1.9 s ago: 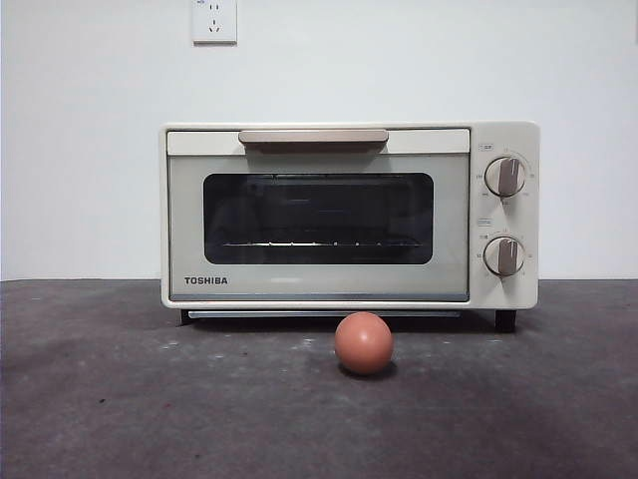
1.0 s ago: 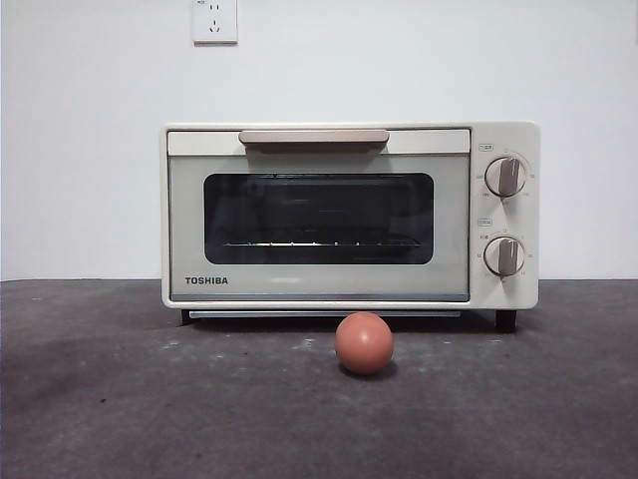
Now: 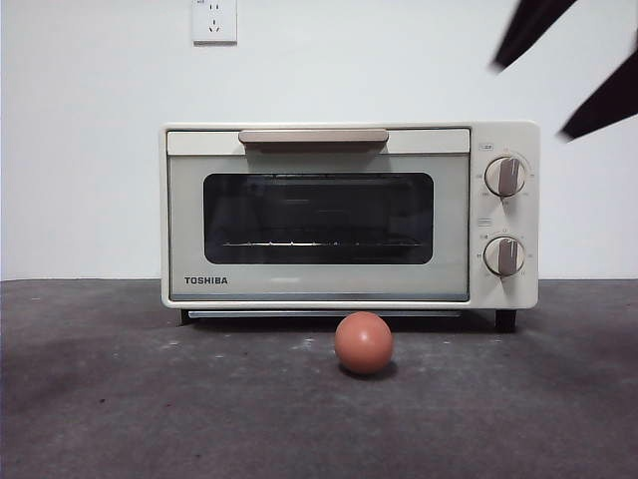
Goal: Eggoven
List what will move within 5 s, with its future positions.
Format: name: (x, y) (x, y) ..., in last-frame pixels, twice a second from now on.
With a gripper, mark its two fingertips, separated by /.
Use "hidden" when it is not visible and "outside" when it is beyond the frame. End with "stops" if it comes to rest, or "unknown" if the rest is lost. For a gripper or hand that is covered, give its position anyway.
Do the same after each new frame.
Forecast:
brown egg: (364, 343) (364, 343) (364, 343) (366, 344) (371, 319) (420, 107) hidden hidden hidden hidden hidden
toaster oven door: (318, 215) (318, 215) (318, 215) (318, 215) (318, 215) (318, 215) (318, 215) (318, 215) (318, 214) (318, 217) (315, 251)
left gripper: outside outside outside outside outside outside (238, 58)/(243, 52) (275, 103)/(280, 98) (303, 131)/(308, 126) (331, 137)/(338, 132) (350, 168)/(357, 161)
right gripper: (495, 67)/(563, 136) (372, 222)/(447, 253) (324, 332)/(403, 341) (330, 357)/(393, 359) (337, 333)/(396, 329) (382, 110)/(448, 124) outside outside outside outside outside

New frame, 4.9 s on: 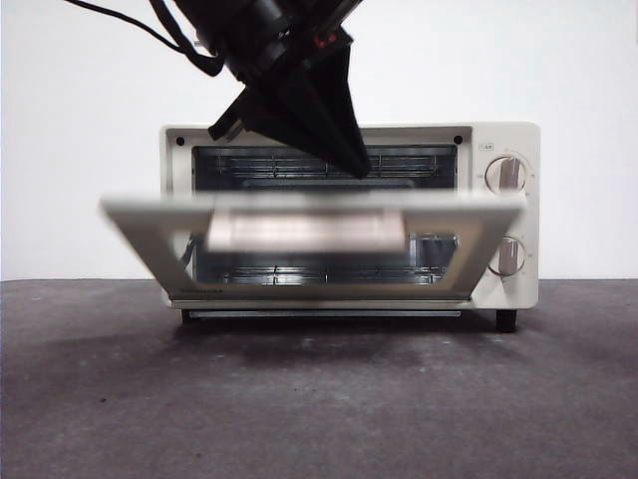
brown egg: hidden hidden (407, 99) (347, 196) (348, 235) (349, 234) (349, 234) (349, 234) (349, 234) hidden (348, 224)
toaster oven door: (315, 245) (313, 293) (312, 323) (312, 323) (312, 323) (312, 323) (312, 323) (312, 323) (315, 291) (320, 231) (320, 215)
left gripper: (361, 178)/(369, 171) (268, 101)/(275, 95) (155, 68)/(163, 60) (58, 72)/(67, 63) (57, 67)/(66, 57) (57, 69)/(66, 59) (77, 199)/(85, 190) (109, 312)/(116, 304) (151, 330)/(156, 322) (175, 247)/(178, 240) (178, 159)/(180, 153)
right gripper: outside outside (372, 100)/(432, 116) (319, 199)/(369, 206) (320, 238)/(369, 243) (316, 221)/(372, 229) outside outside outside outside outside

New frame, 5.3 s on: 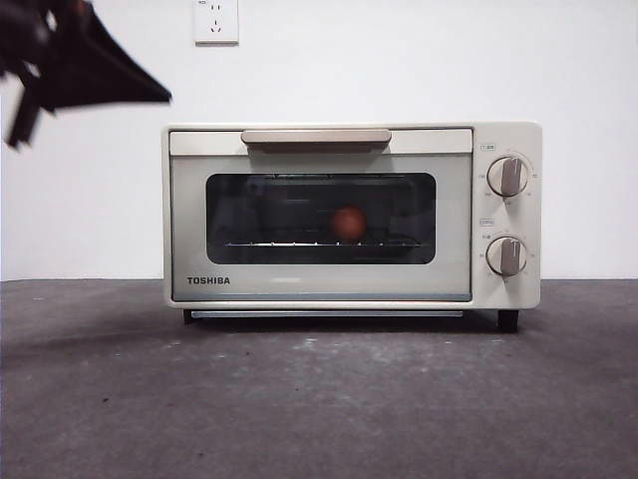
left gripper: (168, 101)/(170, 95) (81, 27)/(86, 18) (55, 6)/(61, 0) outside outside outside outside outside outside outside outside

